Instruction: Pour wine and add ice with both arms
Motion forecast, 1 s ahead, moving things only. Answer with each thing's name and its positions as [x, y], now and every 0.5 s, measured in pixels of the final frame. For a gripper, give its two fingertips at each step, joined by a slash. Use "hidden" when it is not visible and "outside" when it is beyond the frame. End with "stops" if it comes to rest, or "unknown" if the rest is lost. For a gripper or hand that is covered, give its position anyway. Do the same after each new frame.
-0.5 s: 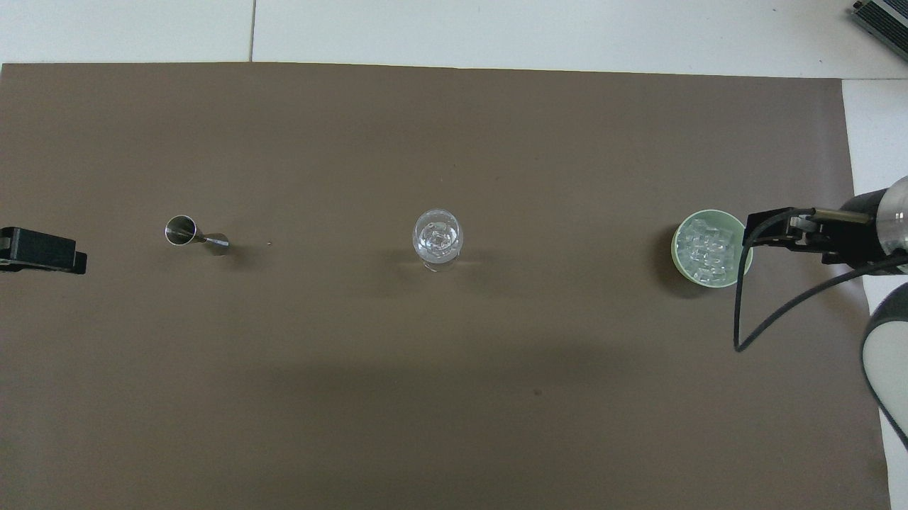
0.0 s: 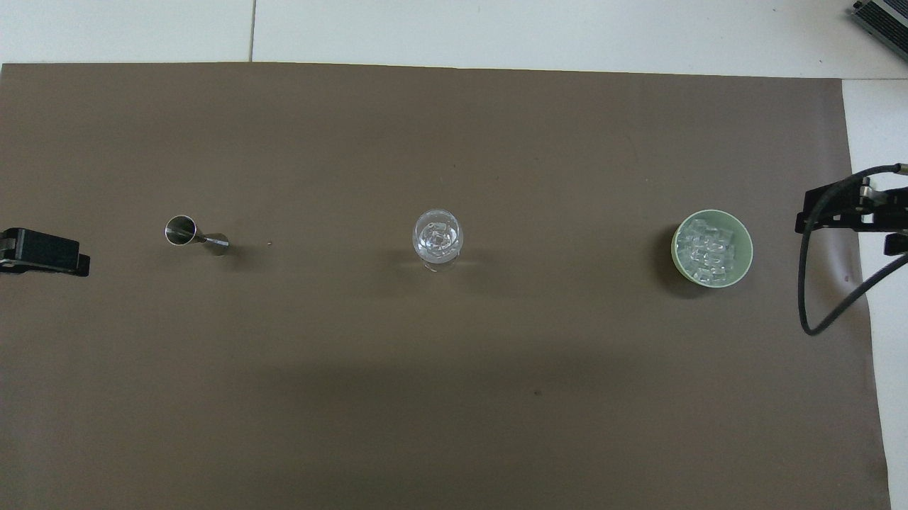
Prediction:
robot's right gripper: [887, 244]/[803, 223] [878, 239]/[797, 219] [858, 248]/[780, 228]

